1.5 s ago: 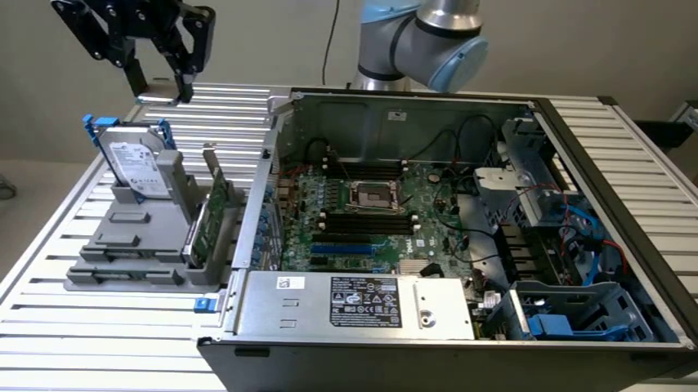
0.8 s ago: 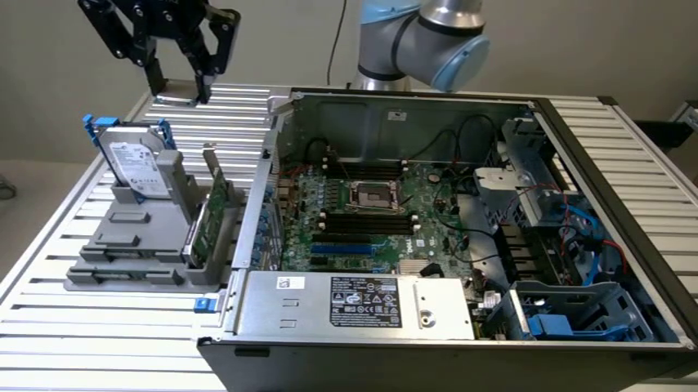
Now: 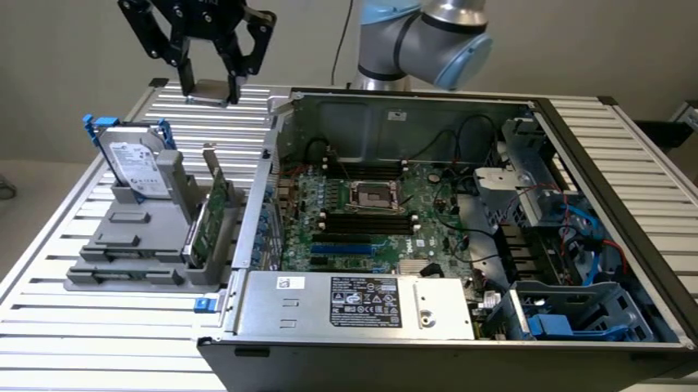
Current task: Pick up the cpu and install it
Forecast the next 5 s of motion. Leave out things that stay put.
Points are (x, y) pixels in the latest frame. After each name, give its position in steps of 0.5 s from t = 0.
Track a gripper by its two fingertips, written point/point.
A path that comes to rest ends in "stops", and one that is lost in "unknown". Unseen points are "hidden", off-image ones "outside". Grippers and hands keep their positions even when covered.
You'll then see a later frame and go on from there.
silver square CPU chip: (208, 94) (228, 94) (248, 94) (268, 94) (287, 94) (305, 94) (324, 93) (344, 93) (354, 92) (359, 92) (361, 93)
gripper: (233, 98)/(193, 91) (252, 98)/(212, 91) (270, 99)/(231, 92) (289, 99)/(250, 92) (307, 99)/(268, 92) (325, 100)/(286, 92) (343, 100)/(305, 92) (362, 98)/(324, 90) (372, 97)/(335, 90) (377, 96)/(341, 90) (378, 97)/(343, 91)

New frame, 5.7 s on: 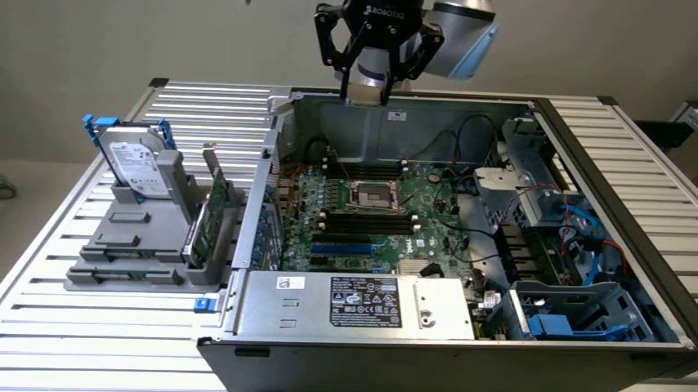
silver square CPU chip: (363, 95) (370, 97) (376, 100) (381, 101) (386, 103) (386, 105) stops
gripper: (380, 100)/(345, 94) (385, 102)/(350, 97) (395, 104)/(361, 99) (402, 106)/(369, 101) (402, 109)/(370, 104) (401, 111)/(369, 107) stops

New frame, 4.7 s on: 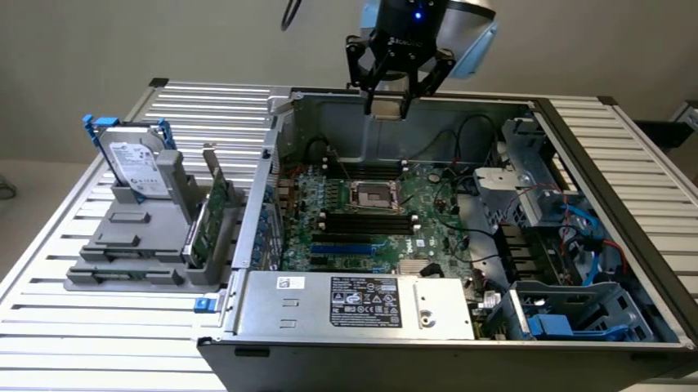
silver square CPU chip: (385, 109) (385, 109) (385, 109) (385, 111) (385, 112) (385, 114) (385, 117) (386, 120) (386, 123) (386, 126) (386, 131)
gripper: (400, 114)/(369, 110) (400, 114)/(369, 110) (400, 114)/(369, 110) (400, 116)/(370, 110) (400, 118)/(370, 111) (400, 120)/(371, 112) (400, 124)/(372, 114) (400, 128)/(373, 116) (400, 131)/(374, 119) (399, 135)/(376, 121) (399, 139)/(377, 124)

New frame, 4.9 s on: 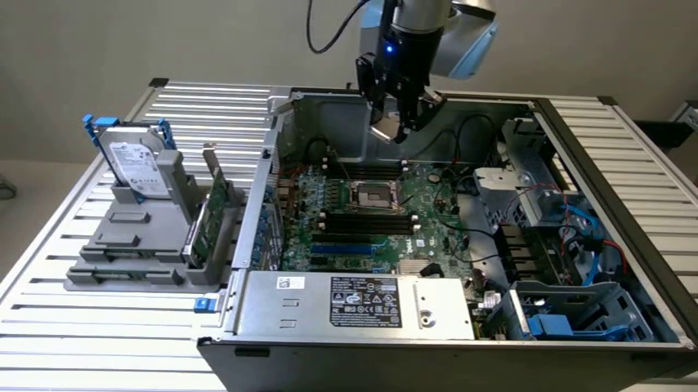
silver square CPU chip: (386, 130) (387, 136) (387, 140) (388, 141) (389, 142) (389, 143) (390, 143) (391, 143) (391, 144) (388, 145) (383, 147)
gripper: (399, 138)/(377, 123) (398, 146)/(381, 129) (398, 149)/(383, 131) (398, 151)/(385, 132) (398, 152)/(387, 134) (398, 153)/(389, 134) (397, 154)/(391, 134) (397, 154)/(392, 135) (395, 155)/(392, 135) (390, 156)/(387, 136) (383, 159)/(381, 139)

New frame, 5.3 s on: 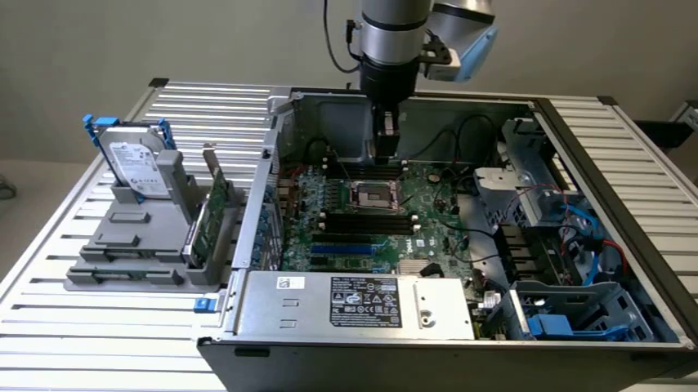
silver square CPU chip: (381, 148) (379, 154) (377, 160) (376, 166) (375, 171) (374, 176) (374, 180) (374, 182) stops
gripper: (381, 161)/(379, 141) (380, 166)/(379, 146) (378, 173)/(377, 153) (377, 179)/(377, 159) (376, 184)/(377, 164) (374, 188)/(375, 168) (374, 191)/(375, 170) (374, 192)/(374, 172) (375, 194)/(374, 173) stops

